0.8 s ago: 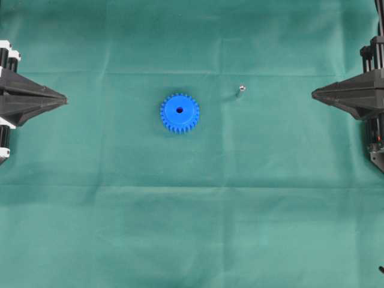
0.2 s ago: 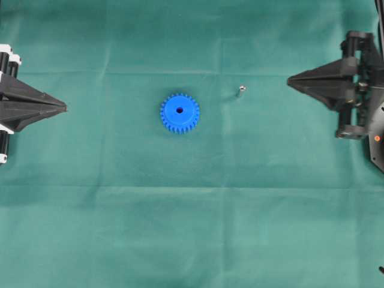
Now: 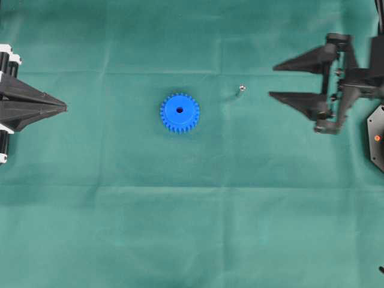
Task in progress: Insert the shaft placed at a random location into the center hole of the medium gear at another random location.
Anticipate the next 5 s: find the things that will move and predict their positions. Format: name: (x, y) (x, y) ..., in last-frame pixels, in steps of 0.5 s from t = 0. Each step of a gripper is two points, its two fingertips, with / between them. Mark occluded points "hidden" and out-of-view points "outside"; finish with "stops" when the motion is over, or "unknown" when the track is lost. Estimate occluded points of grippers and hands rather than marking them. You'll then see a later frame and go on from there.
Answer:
small metal shaft: (241, 91) (241, 91) (241, 91) (241, 91) (240, 86) (239, 81) (233, 80) (221, 82) (187, 93) (180, 96) (178, 100)
robot's left gripper: (46, 96)/(45, 100) (46, 91)/(46, 96) (50, 87)/(50, 91) (52, 86)/(51, 90) stops
robot's right gripper: (265, 97)/(270, 62) (239, 94)/(246, 62) (233, 100)/(241, 70) (233, 95)/(238, 76) (234, 87)/(236, 83) (234, 78)/(236, 73) (235, 75)/(237, 70) (213, 80)/(214, 75) (179, 91)/(180, 86) (169, 94)/(170, 89) (169, 99)/(170, 94)

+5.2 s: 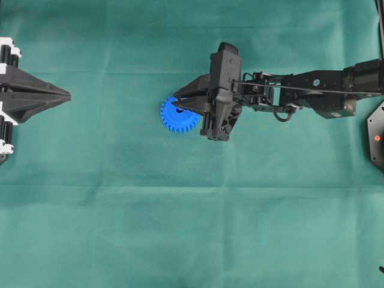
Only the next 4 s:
robot's right gripper: (170, 101)/(171, 96) (170, 102)/(170, 97) (169, 97)/(170, 92) (169, 99)/(170, 93) (169, 104)/(170, 99) (169, 104)/(170, 99) (171, 107)/(172, 102) (172, 109)/(173, 104) (169, 123)/(174, 91)

